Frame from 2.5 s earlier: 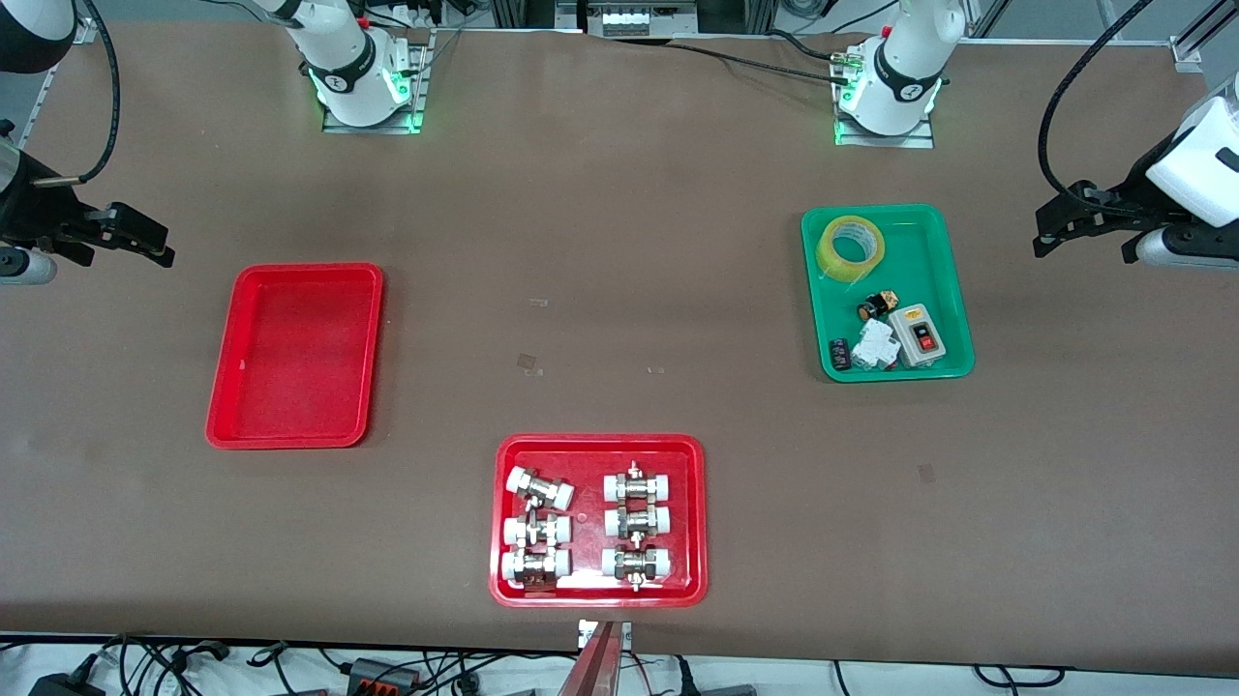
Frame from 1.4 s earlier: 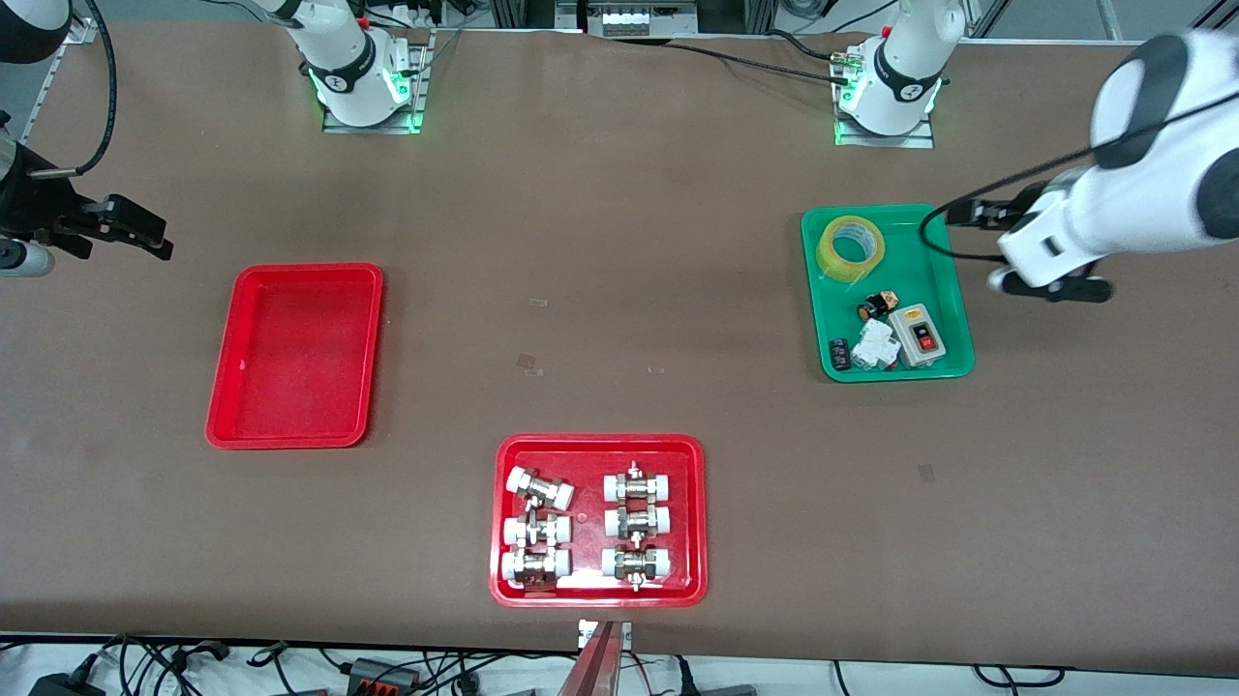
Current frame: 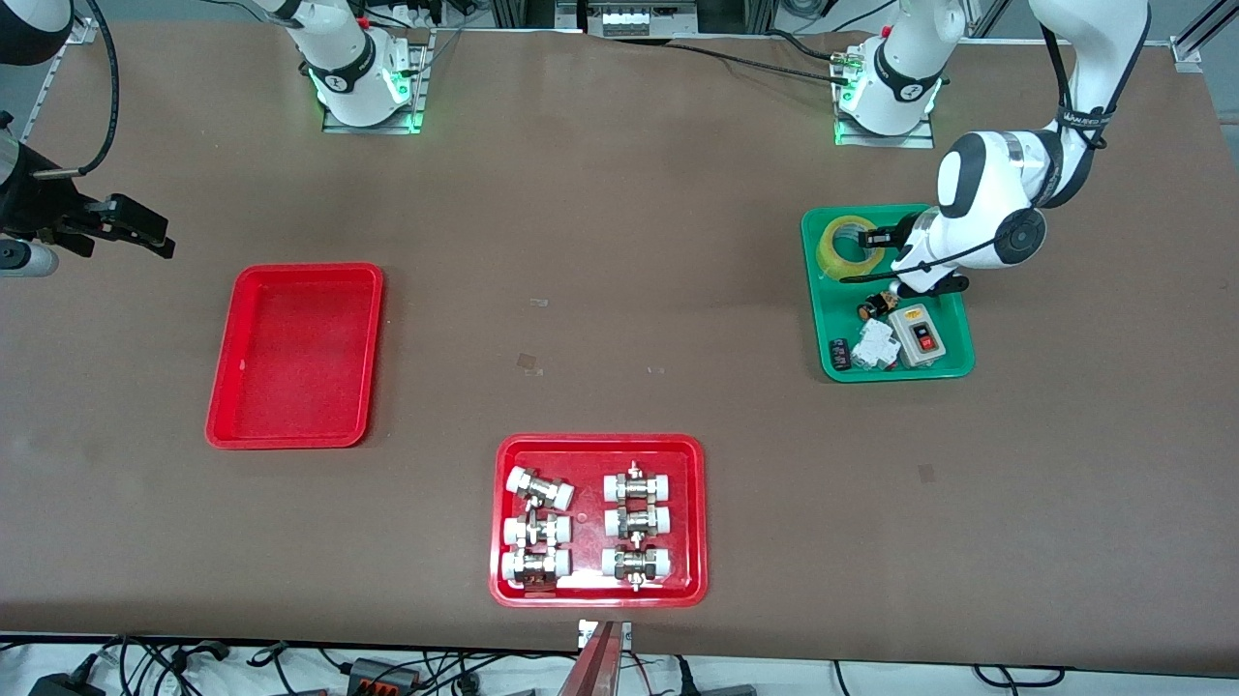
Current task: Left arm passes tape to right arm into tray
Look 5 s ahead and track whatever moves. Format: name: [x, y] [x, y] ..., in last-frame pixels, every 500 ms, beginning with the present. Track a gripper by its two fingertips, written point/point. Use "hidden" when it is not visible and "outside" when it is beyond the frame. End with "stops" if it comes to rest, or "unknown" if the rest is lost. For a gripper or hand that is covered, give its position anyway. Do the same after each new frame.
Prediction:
yellow tape roll: [850, 247] [850, 253] [811, 260] [656, 276] [530, 289] [508, 294] [485, 298] stops
robot's left gripper: [861, 238]/[889, 235] [871, 246]/[881, 244] [846, 258]/[858, 258] [668, 254]/[680, 253] [539, 287]/[551, 286] [501, 285]/[513, 284] stops
robot's right gripper: [93, 250]/[167, 252] [92, 250]/[167, 251] [120, 235]/[192, 235] [192, 239]/[257, 230] [340, 239]/[392, 217] [383, 269]/[425, 240] [400, 297]/[439, 263] [409, 307]/[447, 273] [428, 306]/[466, 271] [436, 303]/[469, 273] [445, 297]/[467, 277]

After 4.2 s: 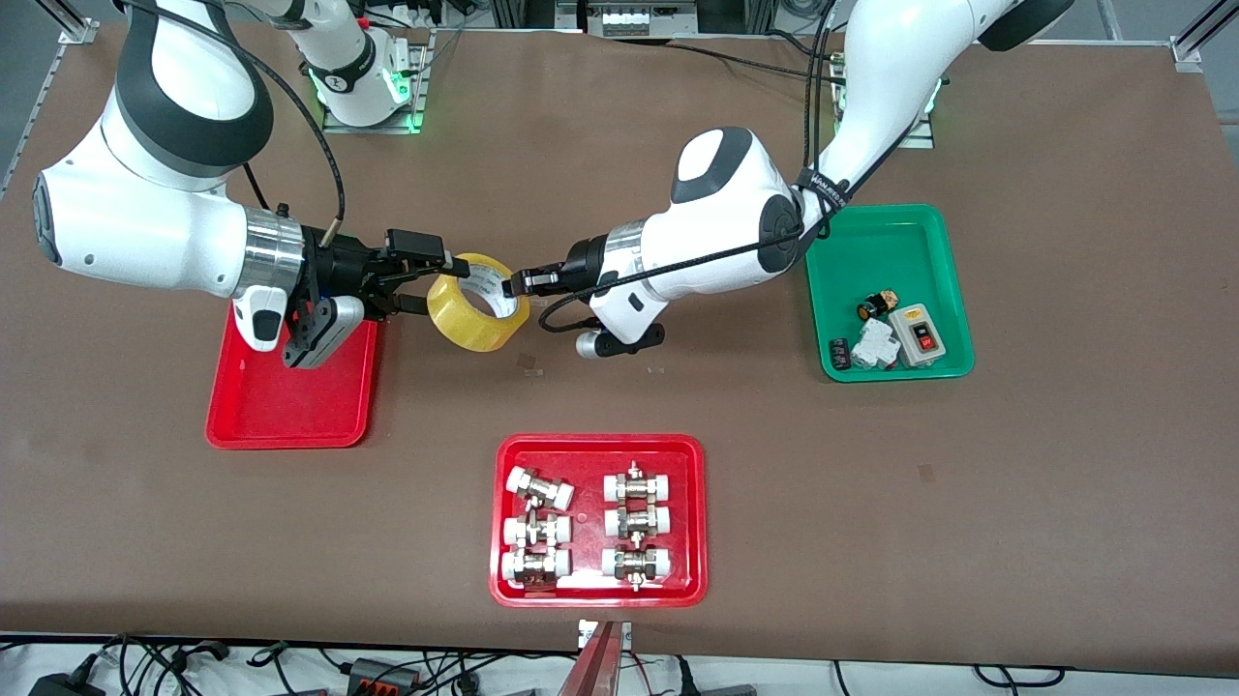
yellow tape roll: [476, 302] [476, 300] [476, 299] [464, 301] [390, 317] [316, 333] [298, 333] [306, 335] [303, 339] stops
robot's left gripper: [502, 290]/[514, 289] [502, 290]/[514, 289] [500, 290]/[515, 288] [565, 311]/[613, 301] [762, 348]/[816, 343] [864, 295]/[931, 306] [982, 237]/[1062, 249] [953, 210]/[1031, 217] [1011, 227]/[1090, 229] [1032, 221]/[1110, 219] [965, 209]/[1048, 203]
robot's right gripper: [429, 306]/[467, 271] [444, 299]/[468, 277] [446, 296]/[467, 276] [442, 297]/[463, 278] [326, 333]/[344, 326] [276, 327]/[284, 330] [273, 322]/[280, 322] [285, 327]/[290, 328] [282, 332]/[292, 331] [258, 348]/[281, 339] [180, 350]/[218, 342]

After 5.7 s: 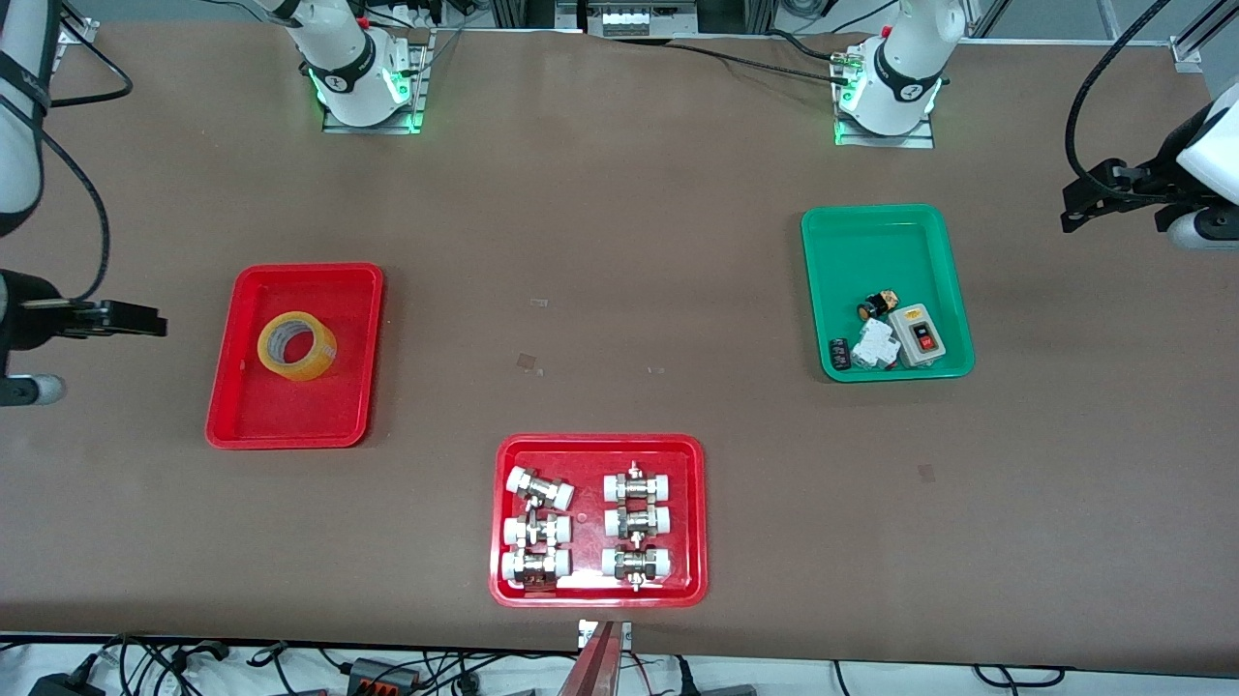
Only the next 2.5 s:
robot's left gripper: [1067, 225]/[1155, 224] [1082, 233]/[1169, 237] [1081, 245]/[1165, 249] stops
robot's right gripper: [88, 330]/[161, 328] [44, 353]/[125, 352] [57, 314]/[135, 316] [73, 298]/[148, 301] [68, 268]/[144, 271] [80, 265]/[156, 266]

